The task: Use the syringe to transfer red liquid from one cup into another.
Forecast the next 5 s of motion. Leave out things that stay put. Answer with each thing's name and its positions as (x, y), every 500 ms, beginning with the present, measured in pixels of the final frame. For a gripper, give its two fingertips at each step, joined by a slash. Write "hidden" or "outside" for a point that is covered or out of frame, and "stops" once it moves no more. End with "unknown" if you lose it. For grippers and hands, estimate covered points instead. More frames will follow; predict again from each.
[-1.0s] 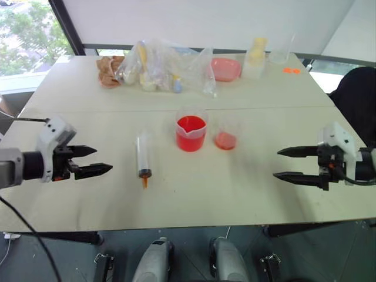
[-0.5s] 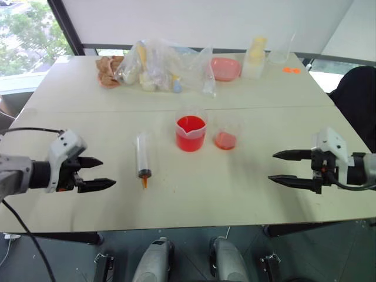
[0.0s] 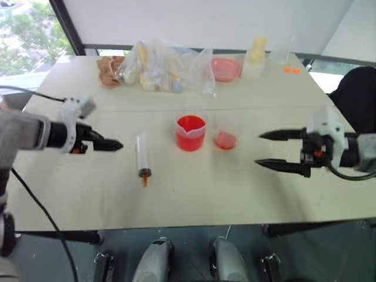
clear syringe with orange tip: (143, 157) (143, 157) (145, 156) (144, 155) (170, 122) (198, 89) (203, 106) (198, 103) (200, 108) (200, 107) (200, 99)
left gripper: (107, 141)/(123, 146) (135, 135)/(148, 143) (135, 148)/(158, 147) (143, 143)/(153, 146) (169, 109)/(180, 116) (197, 77)/(210, 87) (201, 93)/(213, 105) (197, 90)/(208, 101) (199, 98)/(210, 109) (199, 97)/(209, 108) (198, 90)/(209, 101)
right gripper: (258, 136)/(254, 161) (225, 139)/(227, 172) (222, 140)/(220, 170) (223, 138)/(221, 167) (237, 93)/(227, 123) (251, 45)/(233, 75) (227, 44)/(210, 73) (226, 49)/(209, 77) (220, 57)/(207, 84) (208, 71)/(207, 82) (206, 65)/(208, 72)

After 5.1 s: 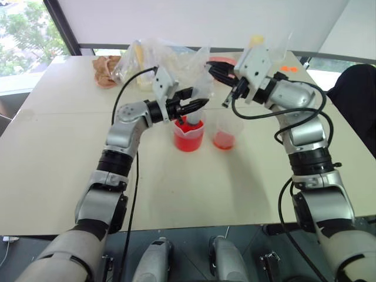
clear syringe with orange tip: (200, 98) (195, 94) (199, 93) (220, 90) (241, 87) (249, 88) (247, 94) (246, 99) (253, 90) (266, 69) (194, 48)
left gripper: (198, 88)/(209, 99) (192, 87)/(203, 97) (196, 87)/(208, 96) (218, 84)/(231, 94) (240, 81)/(254, 92) (248, 82)/(262, 93) (247, 84)/(260, 96) (246, 87)/(258, 99) (252, 77)/(266, 90) (264, 55)/(281, 69) (197, 22)/(208, 24)
right gripper: (206, 62)/(208, 69) (231, 41)/(217, 61) (257, 27)/(231, 55) (280, 24)/(250, 53) (302, 22)/(269, 51) (295, 31)/(268, 56) (278, 45)/(264, 62) (260, 60)/(260, 69) (274, 60)/(268, 70) (309, 56)/(288, 71) (270, 80)/(255, 102)

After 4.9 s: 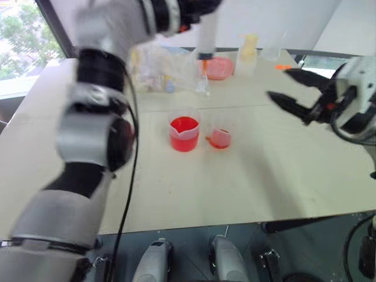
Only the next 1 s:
clear syringe with orange tip: (207, 28) (141, 126) (152, 149)
left gripper: (211, 0)/(223, 1) (141, 110)/(150, 115) (153, 135)/(162, 140)
right gripper: (283, 70)/(266, 92) (216, 120)/(212, 145) (212, 127)/(208, 151)

